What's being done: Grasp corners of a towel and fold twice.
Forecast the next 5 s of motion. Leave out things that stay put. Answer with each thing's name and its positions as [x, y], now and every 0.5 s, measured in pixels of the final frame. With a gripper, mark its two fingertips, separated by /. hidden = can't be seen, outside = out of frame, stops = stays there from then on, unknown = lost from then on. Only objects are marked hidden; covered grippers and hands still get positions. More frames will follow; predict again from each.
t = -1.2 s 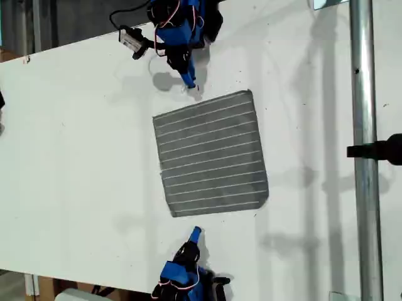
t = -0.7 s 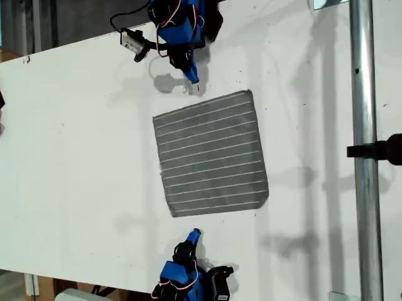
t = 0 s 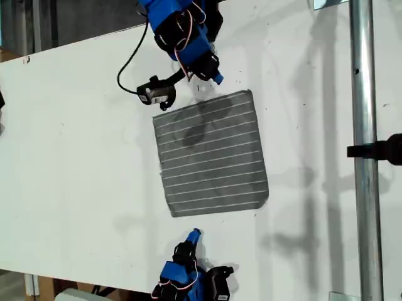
left gripper: [219, 83]/[217, 82] [247, 110]/[229, 103] [251, 109]/[232, 105] [244, 110]/[233, 107] [238, 110]/[234, 107] [236, 110]/[234, 107] [236, 110]/[234, 107] [236, 110]/[234, 107] [238, 109]/[235, 107] [242, 108]/[239, 106] [229, 109]/[226, 107]
right gripper: [197, 230]/[199, 232] [197, 230]/[199, 232] [197, 230]/[200, 232] [196, 229]/[199, 231] [197, 223]/[200, 226] [217, 211]/[215, 215] [250, 195]/[236, 211] [261, 188]/[247, 206] [261, 189]/[251, 203] [254, 198]/[249, 205] [232, 203]/[230, 205]

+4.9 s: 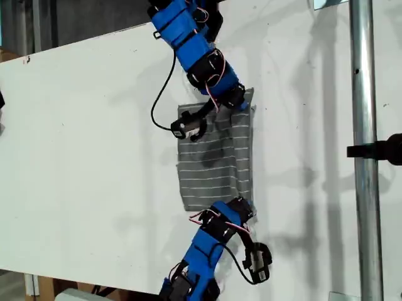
gray striped towel: [216, 154] [194, 155] [180, 156] [181, 156] [183, 156] [183, 156] [183, 157] [184, 166] [187, 158] [189, 150] [192, 143]
left gripper: [244, 107]/[242, 106] [189, 112]/[187, 111] [172, 115]/[170, 113] [179, 114]/[174, 103] [187, 114]/[177, 94] [174, 100]/[181, 76] [173, 117]/[181, 94] [180, 134]/[181, 118] [174, 140]/[176, 127] [169, 147]/[171, 135] [164, 152]/[167, 143]
right gripper: [249, 204]/[247, 207] [189, 198]/[187, 201] [175, 201]/[172, 203] [183, 198]/[178, 211] [191, 194]/[185, 218] [195, 220]/[194, 236] [198, 231]/[200, 236] [201, 230]/[202, 237] stops

